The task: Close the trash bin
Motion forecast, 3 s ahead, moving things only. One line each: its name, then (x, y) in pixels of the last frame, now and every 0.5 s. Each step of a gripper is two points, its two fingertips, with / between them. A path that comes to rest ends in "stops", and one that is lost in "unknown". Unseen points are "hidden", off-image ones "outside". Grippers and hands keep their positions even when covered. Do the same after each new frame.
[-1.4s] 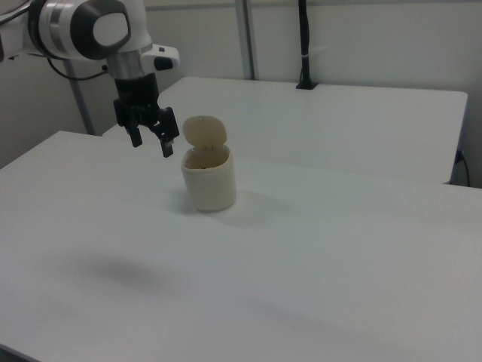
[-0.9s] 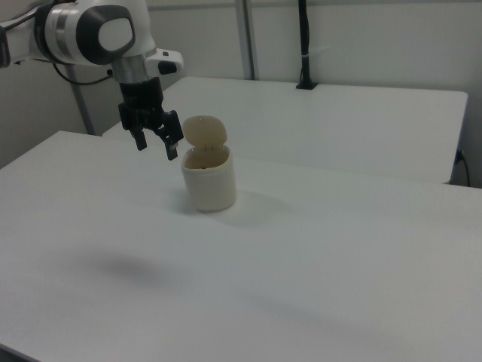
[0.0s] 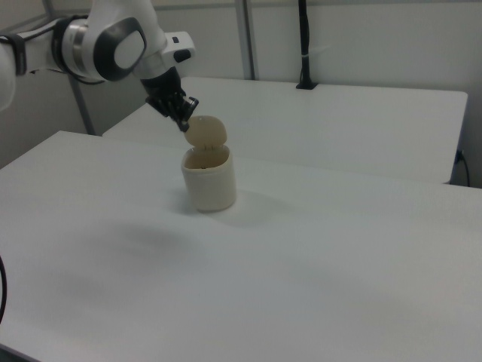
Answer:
cream trash bin lid: (205, 131) (205, 133) (204, 134) (205, 143) (206, 155) stops
gripper: (188, 128)/(187, 127) (204, 100)/(204, 100) (204, 105)/(204, 105) (199, 140)/(199, 140) (197, 167)/(196, 167) (196, 165)/(196, 165) (178, 161)/(154, 157)

